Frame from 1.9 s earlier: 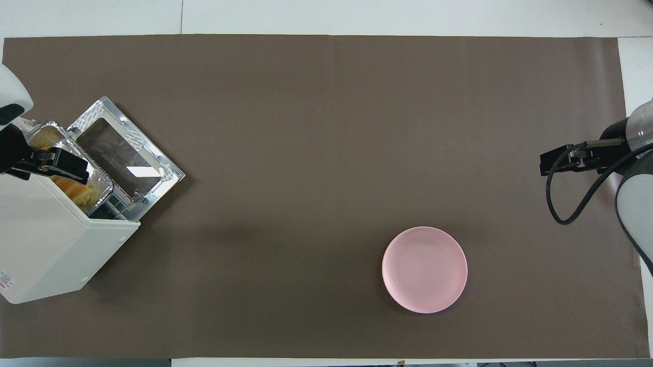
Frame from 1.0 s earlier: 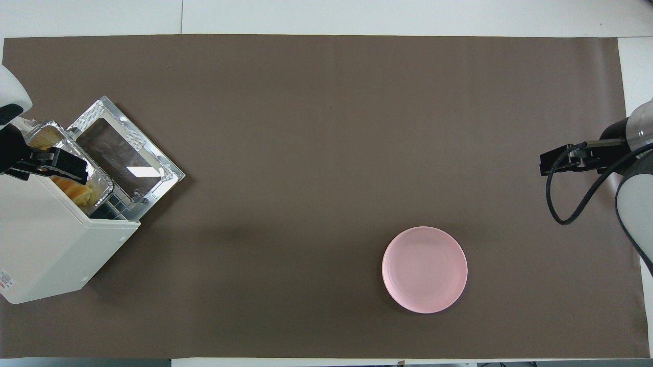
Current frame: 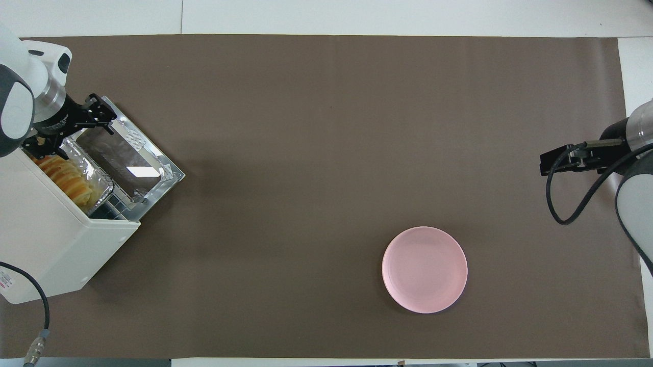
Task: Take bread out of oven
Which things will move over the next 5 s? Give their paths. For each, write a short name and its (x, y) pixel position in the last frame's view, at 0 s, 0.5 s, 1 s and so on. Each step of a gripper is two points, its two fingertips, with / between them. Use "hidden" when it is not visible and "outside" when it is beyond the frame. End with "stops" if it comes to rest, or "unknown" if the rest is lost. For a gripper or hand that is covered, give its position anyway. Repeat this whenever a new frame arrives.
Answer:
foil tray: (66, 169) (66, 169) (67, 169) (122, 167) (201, 159) (272, 165) (304, 177) stops
golden ridged bread: (62, 174) (62, 174) (64, 175) hidden hidden (297, 166) (299, 172) stops
robot's left gripper: (107, 132)/(66, 155) (117, 143)/(80, 167) (111, 157)/(94, 168) (127, 138)/(126, 139) (242, 152)/(241, 152) (320, 180)/(320, 180) (330, 190)/(329, 190) (340, 181)/(316, 180) (227, 135)/(185, 144) (91, 164)/(39, 178) (85, 191)/(29, 205)
robot's right gripper: (599, 165)/(546, 168) (599, 165)/(546, 168) (599, 165)/(546, 168) (599, 165)/(546, 168) (599, 165)/(546, 168) (599, 165)/(546, 168) (599, 165)/(546, 168) (595, 166)/(542, 170) (531, 158)/(482, 168) (403, 163)/(360, 165) (352, 183)/(315, 175)

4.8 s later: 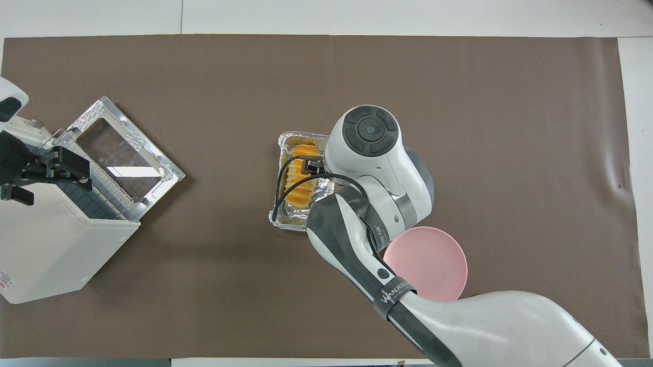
foil tray: (306, 181) (306, 181) (306, 181) (369, 148) (411, 145) (427, 162) (431, 167) stops
golden ridged bread: (301, 175) (301, 175) (301, 175) (362, 142) (402, 141) (415, 157) (418, 162) (418, 162) (418, 162) (418, 164) (433, 168)
robot's left gripper: (85, 183)/(31, 197) (81, 196)/(26, 205) (78, 193)/(23, 200) (75, 190)/(19, 197) (71, 188)/(15, 195) stops
robot's right gripper: (357, 178)/(318, 173) (352, 190)/(319, 180) (337, 195)/(329, 193) (377, 161)/(376, 160) (443, 154)/(442, 154) (454, 172)/(452, 172) (465, 153)/(437, 153) (444, 152)/(409, 150) (436, 159)/(406, 158) (420, 161)/(416, 161) (438, 166)/(435, 166)

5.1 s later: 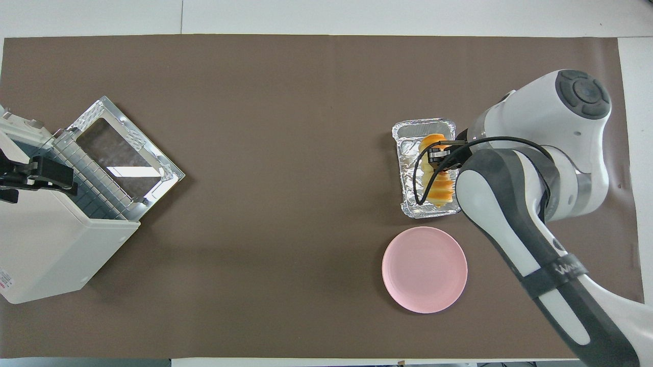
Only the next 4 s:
golden ridged bread: (438, 169) (449, 219) (443, 255) (430, 275) (420, 275) stops
robot's right gripper: (447, 175)/(444, 175) (449, 254)/(446, 254) (444, 271)/(441, 271) (425, 275)/(423, 275) (437, 267)/(409, 269) (504, 213)/(457, 216) (575, 171)/(521, 181) (588, 158)/(533, 164) (590, 162)/(535, 167)

